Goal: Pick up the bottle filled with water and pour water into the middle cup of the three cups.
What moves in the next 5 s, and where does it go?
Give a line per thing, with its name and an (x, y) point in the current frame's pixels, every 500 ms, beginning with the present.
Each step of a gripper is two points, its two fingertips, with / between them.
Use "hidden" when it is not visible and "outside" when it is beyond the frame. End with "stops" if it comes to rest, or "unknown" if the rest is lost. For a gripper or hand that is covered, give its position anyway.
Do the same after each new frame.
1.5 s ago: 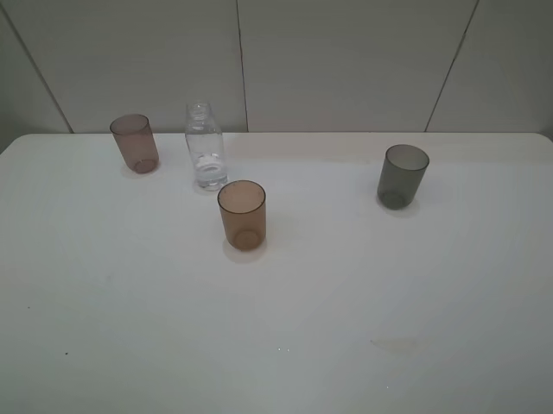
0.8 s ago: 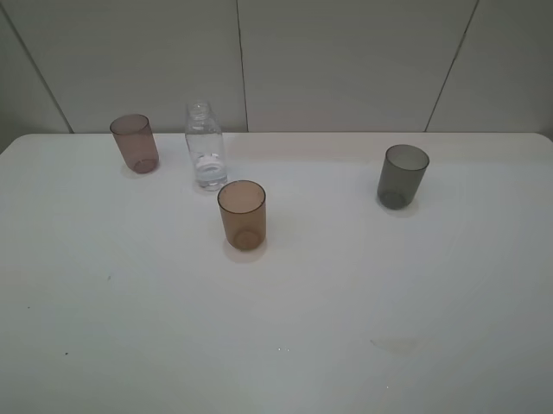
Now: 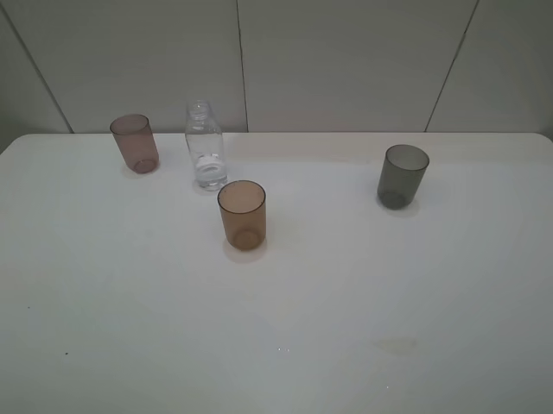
black robot gripper: outside outside outside (122, 132)/(74, 125) (178, 135)/(135, 129) (196, 141)/(154, 135) (211, 142)/(171, 135) (221, 147)/(182, 138) (225, 151)/(186, 140) (229, 147)/(188, 138) (233, 145)/(193, 137)

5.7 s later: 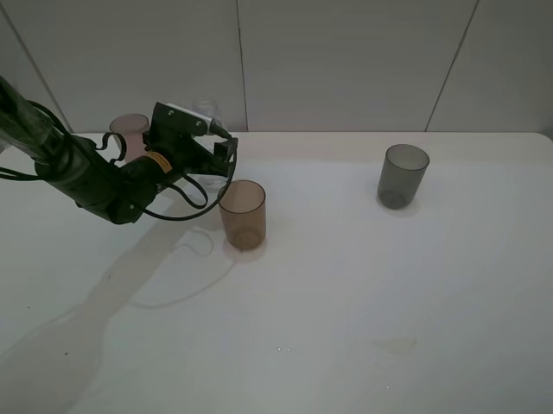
clear plastic bottle: (212, 146) (212, 146) (212, 146) (212, 145) (206, 131) (188, 103) (155, 116) (129, 142) (121, 166) (137, 177) (154, 174)
black robot gripper: (238, 142)/(197, 135) (241, 144)/(199, 136) (242, 149)/(200, 141) (238, 148)/(202, 141) (230, 135)/(197, 128) (216, 110)/(180, 103) (190, 132)/(152, 114) (159, 163)/(127, 136) (145, 189)/(126, 154) (157, 201)/(149, 161) (170, 198)/(167, 158)

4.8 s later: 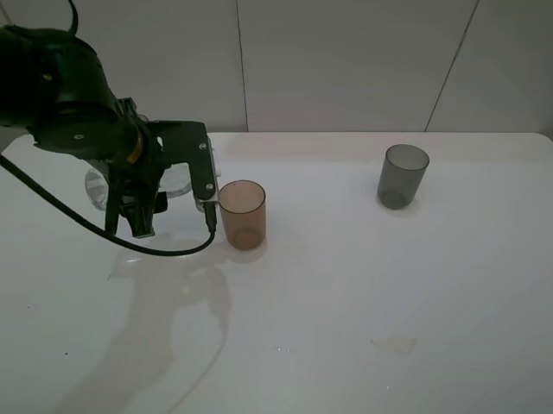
clear plastic bottle: (149, 178) (159, 171) (166, 167) (169, 165) (169, 165) (170, 165) (169, 160) (169, 158) (167, 157) (166, 155) (169, 153)
black robot gripper: (166, 201)/(162, 160) (174, 196)/(172, 155) (177, 194)/(179, 153) (179, 192)/(182, 151) (179, 193)/(183, 152) (179, 194)/(185, 153) (175, 189)/(184, 149) (175, 188)/(184, 148) (171, 187)/(182, 147) (170, 185)/(181, 145) (173, 183)/(186, 144)

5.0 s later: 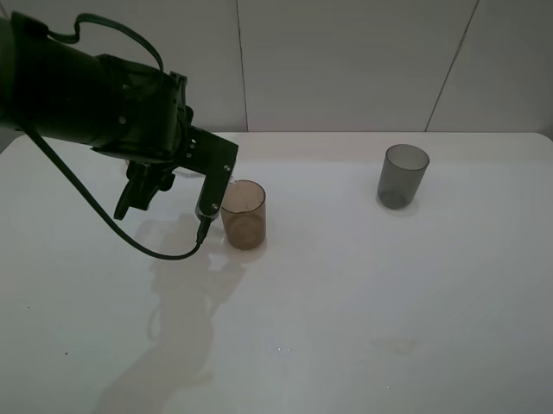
clear plastic bottle: (169, 153) (169, 152) (168, 152) (168, 152) (181, 155) (194, 151) (188, 146) (189, 167) (190, 174) (187, 175) (184, 176)
black robot gripper: (173, 183)/(186, 144) (171, 182)/(185, 144) (169, 182)/(185, 143) (169, 182)/(185, 143) (197, 180)/(192, 142) (220, 174)/(197, 144) (218, 162)/(186, 144) (217, 176)/(184, 162) (220, 180)/(180, 163) (221, 173)/(177, 157) (214, 142)/(168, 126)

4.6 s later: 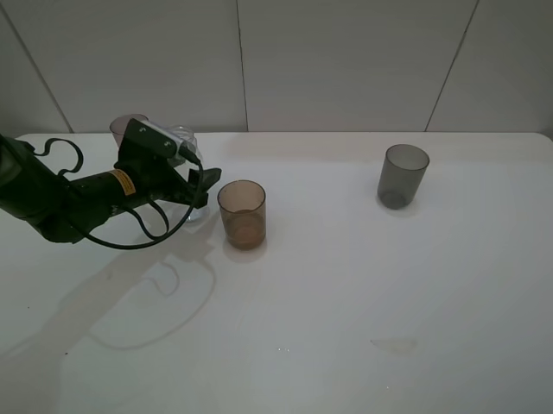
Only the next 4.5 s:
black robot gripper: (221, 172)/(177, 155) (212, 135)/(166, 118) (203, 98)/(155, 81) (143, 58)/(92, 48) outside outside outside outside outside outside

